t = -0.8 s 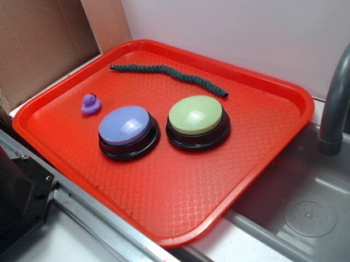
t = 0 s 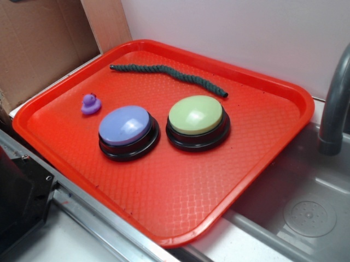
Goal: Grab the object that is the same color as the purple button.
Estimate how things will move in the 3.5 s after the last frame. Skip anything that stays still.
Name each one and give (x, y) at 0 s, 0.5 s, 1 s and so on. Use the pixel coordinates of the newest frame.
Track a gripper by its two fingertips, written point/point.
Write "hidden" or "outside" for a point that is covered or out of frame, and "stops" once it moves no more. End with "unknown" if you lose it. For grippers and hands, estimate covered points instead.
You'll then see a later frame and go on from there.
small purple rubber duck: (91, 104) (91, 104) (91, 104) (91, 104) (91, 103) (91, 98) (81, 68) (65, 26)
robot's right gripper: outside (30, 47)/(70, 28) (53, 78)/(91, 59) (69, 97)/(105, 80) (75, 110)/(109, 96) (86, 108)/(107, 99) (78, 72)/(99, 63) (60, 17)/(81, 10)

